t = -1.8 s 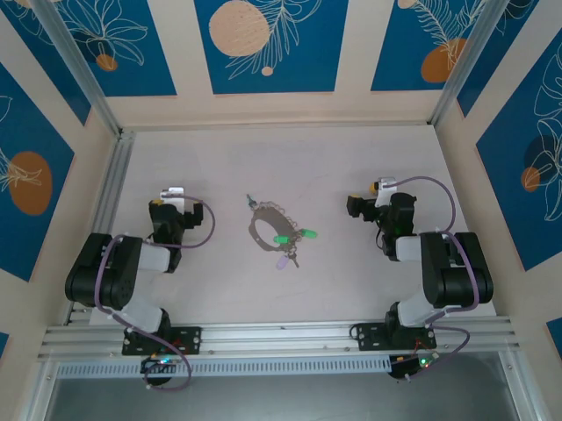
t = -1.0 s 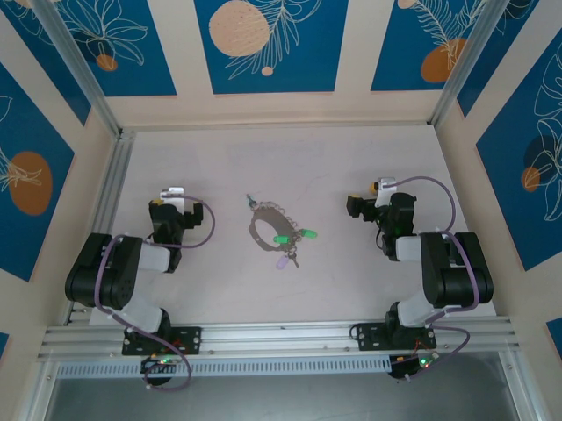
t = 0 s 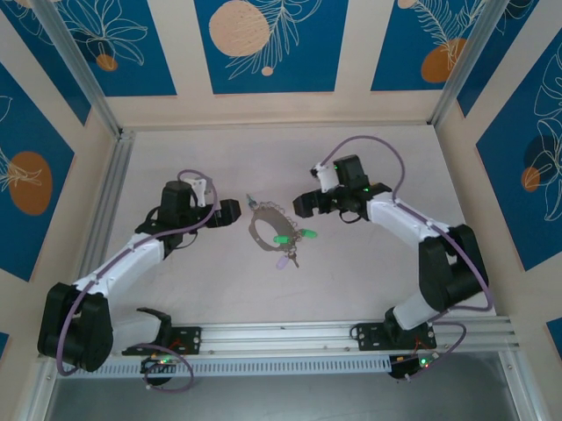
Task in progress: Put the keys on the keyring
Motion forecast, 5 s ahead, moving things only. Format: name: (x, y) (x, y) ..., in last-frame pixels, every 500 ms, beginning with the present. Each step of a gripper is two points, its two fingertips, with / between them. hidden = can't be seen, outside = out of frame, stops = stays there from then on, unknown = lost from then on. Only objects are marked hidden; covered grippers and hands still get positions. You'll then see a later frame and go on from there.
robot's left gripper: (214, 209)/(238, 206) (226, 217)/(248, 213) (227, 216)/(248, 212) (226, 215)/(247, 212) (225, 218)/(247, 214) (224, 218)/(245, 215) stops
robot's right gripper: (296, 205)/(319, 197) (288, 216)/(305, 211) (284, 224)/(294, 221) (280, 239)/(289, 236) (287, 237)/(294, 234) (285, 241)/(289, 239) (282, 242)/(286, 240) (283, 243)/(287, 240) (286, 244)/(287, 242) stops

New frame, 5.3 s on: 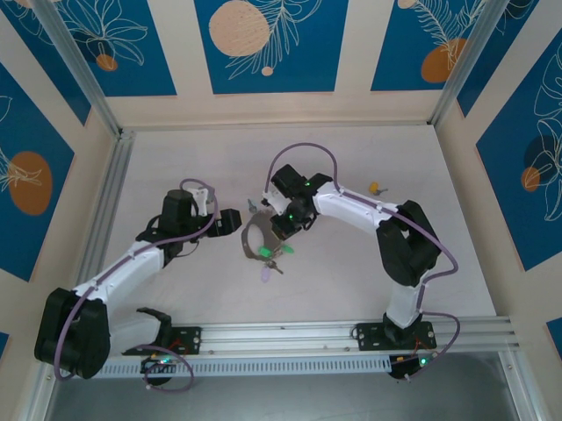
metal keyring plate with tagged keys: (264, 238) (267, 242) (268, 243) (268, 244) (266, 246) (261, 248) (266, 246) (262, 247) (262, 246) (263, 247) (263, 256)
robot's left gripper: (220, 220)/(241, 217) (222, 225)/(240, 222) (232, 230)/(250, 228) (233, 230)/(251, 228) (235, 223)/(248, 223) (247, 218)/(250, 222) (259, 225)/(260, 230) (260, 225)/(260, 229) (260, 224)/(261, 227) (259, 225)/(259, 225) (265, 242)/(265, 242)
robot's right gripper: (279, 235)/(279, 234) (286, 248)/(286, 248) (288, 250)/(292, 249) (288, 250)/(288, 250) (274, 238)/(274, 238) (264, 221)/(264, 221) (263, 217)/(263, 217) (262, 218)/(262, 218) (260, 222)/(260, 222) (260, 222)/(260, 222) (273, 236)/(273, 227)

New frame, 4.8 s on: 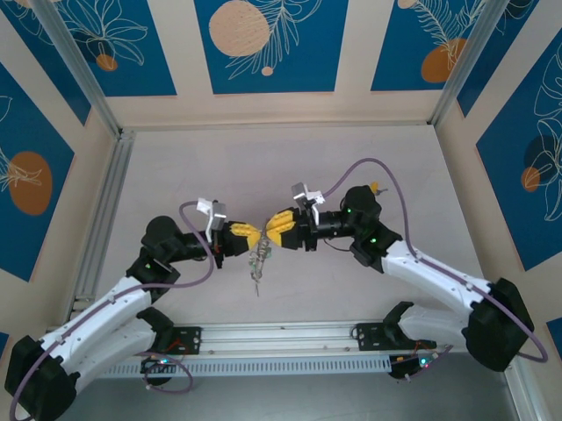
metal keyring plate with tagged keys: (260, 253) (268, 260) (277, 266) (272, 279) (266, 280) (277, 275) (276, 275) (276, 274) (279, 272) (280, 280) (281, 277)
robot's left gripper: (260, 234)/(260, 234) (274, 252)/(274, 252) (275, 257)/(275, 257) (274, 259)/(274, 259) (273, 260)/(273, 260) (275, 261)/(275, 261) (272, 261)/(272, 261) (271, 251)/(272, 261) stops
robot's right gripper: (268, 234)/(267, 227) (281, 247)/(281, 240) (288, 255)/(288, 250) (279, 264)/(279, 259) (277, 266)/(278, 259) (278, 265)/(279, 257) (275, 262)/(275, 262) (282, 252)/(282, 252) (285, 259)/(285, 259) stops

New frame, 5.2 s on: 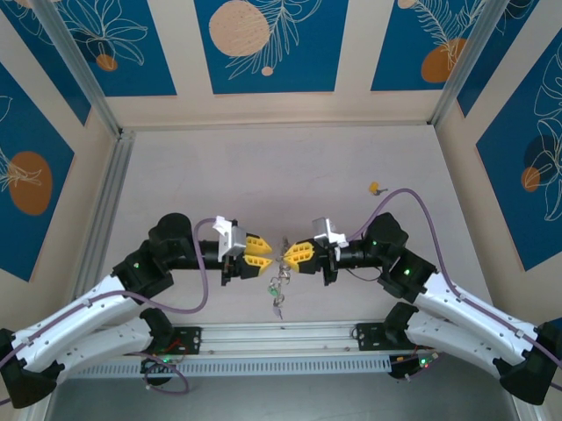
metal keyring plate with tagged keys: (281, 275) (278, 280) (280, 272) (280, 270) (285, 257) (284, 240) (281, 235) (280, 234) (276, 233) stops
key with yellow tag: (377, 189) (377, 189) (377, 189) (377, 189) hidden (377, 189) hidden hidden hidden hidden (351, 193)
robot's left gripper: (272, 252)/(272, 262) (276, 253)/(276, 263) (280, 256)/(279, 264) (279, 258)/(279, 258) (280, 242)/(280, 242) (287, 219)/(287, 219) (279, 219)/(279, 219) (276, 215)/(276, 215) (273, 215)/(273, 215) stops
robot's right gripper: (285, 258)/(285, 258) (284, 257)/(284, 257) (282, 257)/(282, 257) (281, 256)/(281, 256) (298, 227)/(307, 203) (352, 171)/(371, 175) (363, 181)/(380, 185) (367, 192)/(379, 193) (370, 193)/(376, 193) (363, 193)/(364, 193) (362, 184)/(362, 184)

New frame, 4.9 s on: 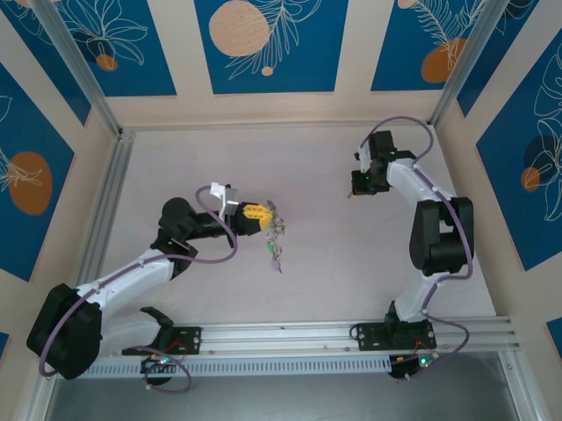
metal keyring plate with tagged keys: (275, 232) (273, 234) (260, 242) (262, 255) (260, 255) (258, 249) stops
key with yellow tag: (354, 194) (341, 189) (291, 198) (283, 228) (281, 238) (284, 241) (287, 257) stops
robot's left gripper: (271, 214)/(271, 214) (269, 215)/(269, 215) (258, 224)/(258, 224) (259, 240)/(259, 240) (250, 236)/(250, 236) (246, 232)/(246, 232) stops
robot's right gripper: (359, 190)/(359, 190) (342, 184)/(342, 184) (292, 201)/(292, 201) (279, 238)/(279, 237) (292, 229)/(292, 228) (288, 240)/(288, 240) (290, 262)/(290, 262) (292, 265)/(292, 265) (293, 258)/(299, 256) (293, 274)/(301, 273) (292, 265)/(297, 265)

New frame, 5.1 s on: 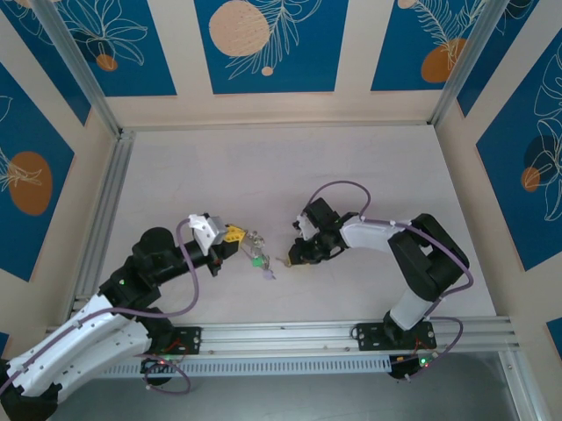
robot's right gripper: (292, 262)/(296, 261) (284, 248)/(288, 247) (294, 269)/(302, 269) (293, 268)/(299, 268) (292, 268)/(298, 268) (291, 268)/(297, 267) (285, 262)/(290, 261) (279, 249)/(280, 249) (285, 241)/(285, 241) (284, 258)/(292, 254) (281, 260)/(288, 256)

